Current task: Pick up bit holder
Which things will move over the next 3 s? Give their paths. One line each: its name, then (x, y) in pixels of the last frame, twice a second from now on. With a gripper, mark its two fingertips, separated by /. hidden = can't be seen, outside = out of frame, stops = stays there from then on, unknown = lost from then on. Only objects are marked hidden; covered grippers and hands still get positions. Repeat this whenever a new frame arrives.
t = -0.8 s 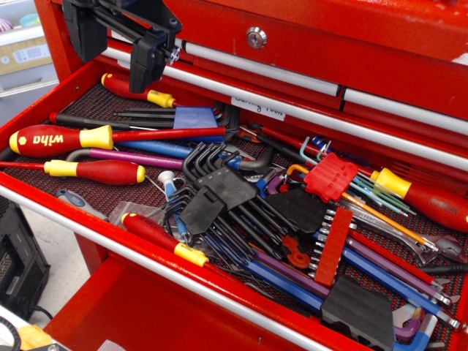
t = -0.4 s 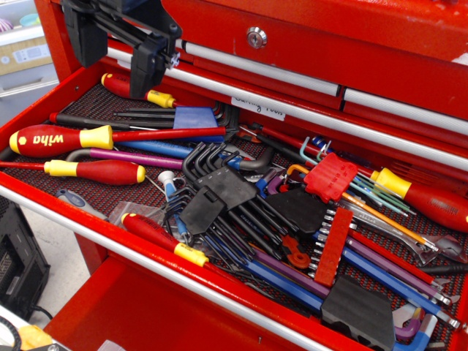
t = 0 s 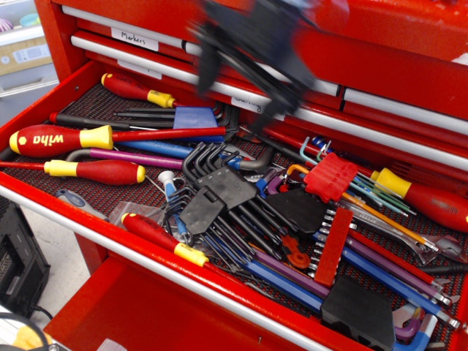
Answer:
red bit holder with silver bits: (333, 246) (333, 246) (333, 246) (333, 246) (328, 245) (328, 234) (358, 156)
black robot gripper: (201, 95)/(257, 129) (294, 161)/(352, 190) (318, 194)/(374, 217) (309, 214)/(363, 233) (308, 217)/(350, 230) (314, 204)/(350, 216) (344, 126)/(382, 141)

